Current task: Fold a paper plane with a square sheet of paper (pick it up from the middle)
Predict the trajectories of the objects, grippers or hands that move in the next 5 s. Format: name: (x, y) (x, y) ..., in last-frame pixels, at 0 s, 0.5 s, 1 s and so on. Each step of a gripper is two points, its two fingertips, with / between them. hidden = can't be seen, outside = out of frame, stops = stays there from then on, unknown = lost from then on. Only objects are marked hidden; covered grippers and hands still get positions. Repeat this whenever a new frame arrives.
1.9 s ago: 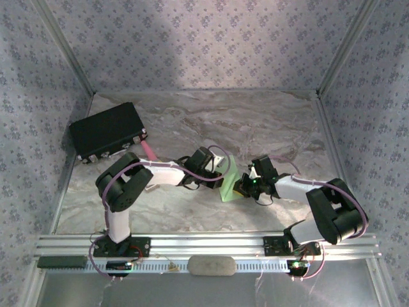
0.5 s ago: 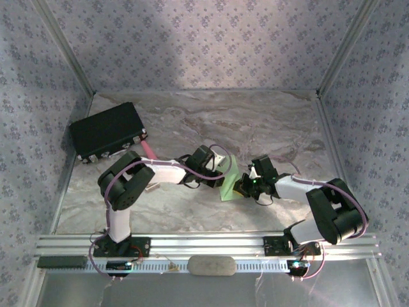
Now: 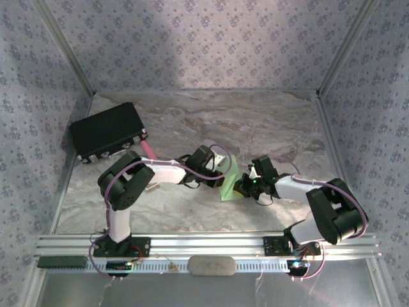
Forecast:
robot's right gripper: (234, 190)/(234, 190) (234, 188)/(235, 189) (230, 178)/(230, 179) (228, 181)/(229, 182) (230, 176)/(230, 177) (234, 178)/(234, 178) (237, 175)/(237, 175) (234, 171)/(235, 171) (230, 181)/(230, 181) stops

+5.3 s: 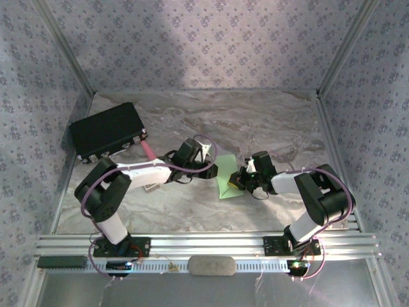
robot's left gripper: (213, 171)/(217, 172) (220, 181)/(222, 181) (230, 187)/(231, 187) (227, 192)/(229, 192) (226, 194)/(227, 194) (221, 199)/(222, 199) (222, 194)/(223, 194) (225, 192)/(226, 192) (224, 193)/(224, 193) stops
robot's right gripper: (229, 182)/(229, 182) (229, 181)/(229, 182) (229, 181)/(229, 182) (229, 181)/(229, 182) (229, 182)/(229, 182) (229, 182)/(229, 182) (229, 182)/(229, 182) (229, 182)/(229, 182) (225, 184)/(226, 185) (236, 178)/(236, 178) (238, 173)/(238, 173)

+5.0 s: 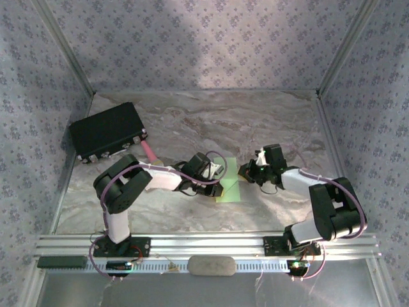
robot's left gripper: (222, 194)/(222, 194) (221, 194)/(221, 194) (228, 189)/(228, 189) (225, 192)/(225, 192) (218, 200)/(219, 200) (221, 194)/(222, 194) (224, 193)/(224, 193) (224, 193)/(224, 193) (220, 195)/(222, 195) (222, 177)/(225, 177) (221, 186)/(222, 186)
robot's right gripper: (237, 173)/(238, 174) (229, 183)/(229, 183) (229, 183)/(229, 183) (229, 183)/(230, 183) (231, 183)/(231, 183) (231, 182)/(232, 183) (228, 182)/(230, 183) (234, 181)/(234, 181) (242, 171)/(243, 172) (238, 186)/(241, 188) (234, 192)/(238, 195)

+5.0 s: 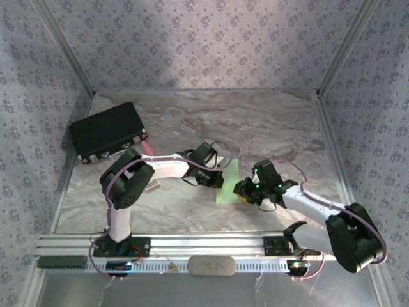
folded light green paper: (228, 181) (229, 182) (228, 181) (228, 180) (227, 180) (228, 180) (239, 175) (249, 173) (245, 177) (230, 179) (230, 179)
robot's left gripper: (221, 186)/(222, 186) (223, 188)/(223, 188) (223, 188)/(223, 188) (223, 188)/(223, 188) (223, 188)/(223, 188) (220, 186)/(223, 187) (205, 166)/(212, 167) (170, 157)/(192, 160) (148, 163)/(169, 158) (160, 171)/(174, 167) (187, 174)/(195, 172)
robot's right gripper: (234, 192)/(238, 195) (233, 194)/(239, 199) (229, 185)/(235, 190) (230, 175)/(235, 180) (233, 174)/(236, 178) (235, 177)/(235, 177) (240, 167)/(241, 167) (257, 164)/(257, 164) (237, 171)/(237, 171) (222, 171)/(230, 172) (238, 179)/(240, 180)

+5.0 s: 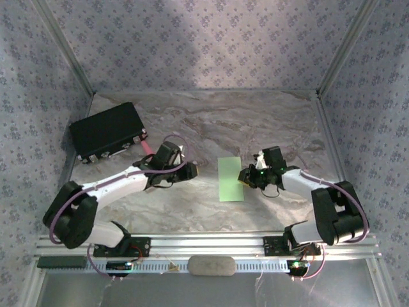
robot's left gripper: (187, 174)/(195, 172) (201, 175)/(207, 173) (207, 182)/(212, 180) (213, 182)/(218, 180) (214, 182)/(219, 180) (212, 182)/(218, 181) (213, 183)/(218, 181) (215, 183)/(220, 181) (216, 183)/(221, 181) (217, 182)/(219, 182) (214, 181)/(214, 181)
robot's right gripper: (238, 179)/(240, 180) (236, 182)/(237, 183) (233, 181)/(234, 182) (232, 181)/(233, 182) (232, 182)/(233, 182) (232, 182)/(233, 182) (232, 182)/(233, 183) (232, 182)/(233, 183) (232, 182)/(233, 183) (232, 182)/(233, 183) (229, 177)/(236, 183)

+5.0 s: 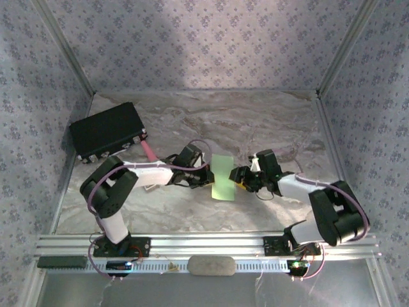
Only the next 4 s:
robot's left gripper: (214, 181)/(214, 181) (209, 183)/(209, 183) (209, 182)/(209, 182) (210, 181)/(210, 181) (210, 181)/(210, 181) (210, 181)/(210, 181) (209, 182)/(209, 182) (198, 178)/(206, 175) (193, 174)/(200, 171)
robot's right gripper: (229, 178)/(236, 183) (219, 186)/(229, 181) (210, 204)/(218, 192) (210, 198)/(217, 189) (210, 196)/(215, 190) (212, 195)/(215, 191) (214, 192)/(214, 191) (216, 191)/(217, 191) (214, 188)/(214, 188)

